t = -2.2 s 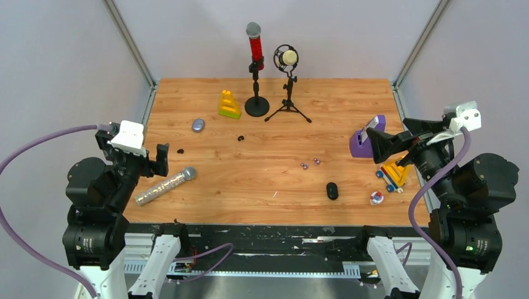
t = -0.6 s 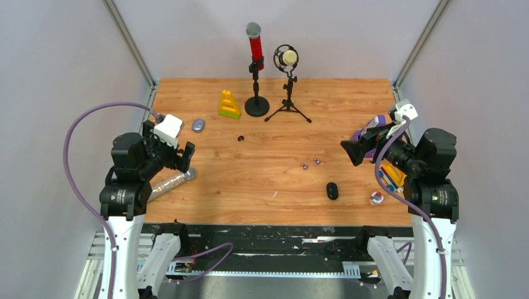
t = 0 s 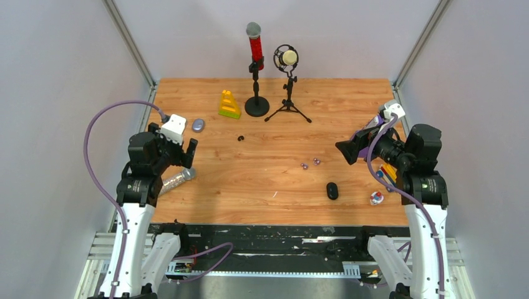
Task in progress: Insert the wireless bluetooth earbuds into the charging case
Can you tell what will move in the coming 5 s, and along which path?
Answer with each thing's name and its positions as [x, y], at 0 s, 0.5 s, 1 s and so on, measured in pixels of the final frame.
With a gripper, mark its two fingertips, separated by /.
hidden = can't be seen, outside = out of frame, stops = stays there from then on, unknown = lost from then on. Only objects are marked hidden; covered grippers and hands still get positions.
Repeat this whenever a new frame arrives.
lavender charging case: [198, 125] [198, 125] [198, 125] [198, 125] [198, 125] [198, 125] [198, 125] [198, 125] [199, 126] [217, 127] [250, 128]
robot's left gripper: [169, 138]/[193, 147] [171, 141]/[195, 150] [174, 141]/[197, 152] [179, 144]/[201, 155] [182, 145]/[202, 156] [185, 128]/[205, 138] [192, 120]/[208, 127] [192, 124]/[206, 129] [195, 126]/[205, 129] [208, 118]/[217, 124] [246, 123]/[252, 137]
robot's right gripper: [336, 143]/[358, 132] [333, 145]/[354, 132] [330, 145]/[352, 132] [330, 146]/[351, 133] [330, 145]/[352, 132] [329, 145]/[351, 132] [329, 146]/[351, 133] [328, 147]/[349, 133] [327, 148]/[347, 134] [320, 145]/[337, 131] [289, 134]/[297, 128]

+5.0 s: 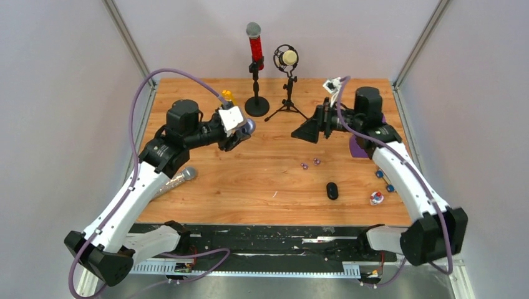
lavender charging case: [249, 126] [259, 146] [260, 149] [260, 149] hidden hidden [269, 159] [280, 170] [281, 174] [282, 179] [282, 180]
robot's left gripper: [244, 121]/[250, 135] [256, 141]/[260, 155] [259, 145]/[262, 158] [261, 144]/[264, 157] [260, 146]/[264, 159] [259, 140]/[265, 163] [249, 130]/[256, 156] [262, 144]/[263, 168] [274, 161]/[272, 183] [279, 164]/[277, 184] [279, 164]/[278, 183]
robot's right gripper: [292, 133]/[300, 126] [272, 139]/[278, 137] [265, 144]/[269, 143] [262, 151]/[265, 149] [261, 153]/[263, 152] [260, 153]/[262, 153] [272, 163]/[274, 158] [283, 175]/[284, 168] [284, 180]/[284, 173] [284, 185]/[283, 177] [283, 186]/[282, 178]

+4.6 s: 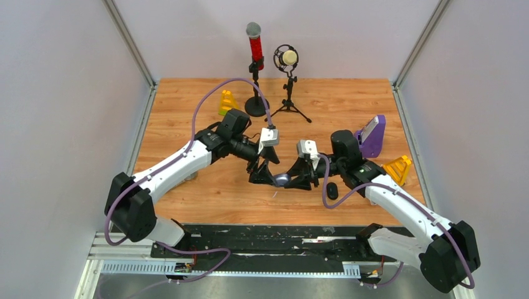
robot's left gripper: [279, 164]/[277, 184] [279, 165]/[278, 184] [277, 163]/[277, 182] [275, 154]/[276, 174] [276, 159]/[275, 179] [280, 170]/[279, 182] [279, 174]/[278, 182] [280, 176]/[279, 183] stops

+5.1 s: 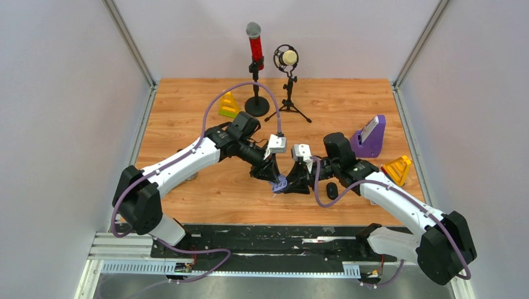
lavender charging case: [279, 184] [280, 183] [272, 171] [264, 161] [261, 166] [261, 169] stops
robot's left gripper: [280, 178]/[279, 183] [280, 178]/[279, 182] [272, 159]/[274, 164] [261, 156]/[263, 160] [260, 160]/[262, 164] [259, 163]/[260, 168] stops
robot's right gripper: [283, 191]/[282, 184] [284, 195]/[282, 172] [297, 172]/[305, 147] [301, 168]/[314, 152] [310, 151]/[320, 144] [308, 161]/[315, 155] [308, 168]/[313, 162] [308, 171]/[315, 164] [309, 170]/[316, 164] [310, 164]/[317, 157] [318, 158]/[322, 156]

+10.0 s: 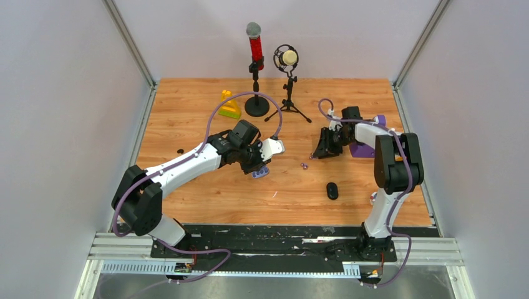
lavender charging case: [260, 171] [260, 171] [260, 171] [260, 171] [260, 171] [260, 170] [260, 155] hidden hidden hidden hidden
purple earbud: [312, 156] [312, 156] [312, 156] [312, 155] [311, 155] [312, 153] [315, 138] hidden hidden hidden hidden
robot's left gripper: [258, 165]/[260, 170] [258, 165]/[260, 170] [258, 165]/[260, 170] [258, 165]/[260, 170] [258, 165]/[260, 170] [258, 165]/[260, 170] [256, 153]/[258, 158] [254, 123]/[259, 126] [257, 129]/[261, 131] [265, 134]/[270, 136] [266, 136]/[271, 138]
robot's right gripper: [314, 156]/[319, 157] [318, 157]/[320, 158] [315, 157]/[317, 158] [313, 156]/[315, 157] [312, 156]/[314, 156] [314, 155]/[314, 155] [317, 145]/[318, 145] [307, 122]/[308, 122] [289, 126]/[290, 127] [282, 129]/[283, 129] [284, 133]/[284, 133]

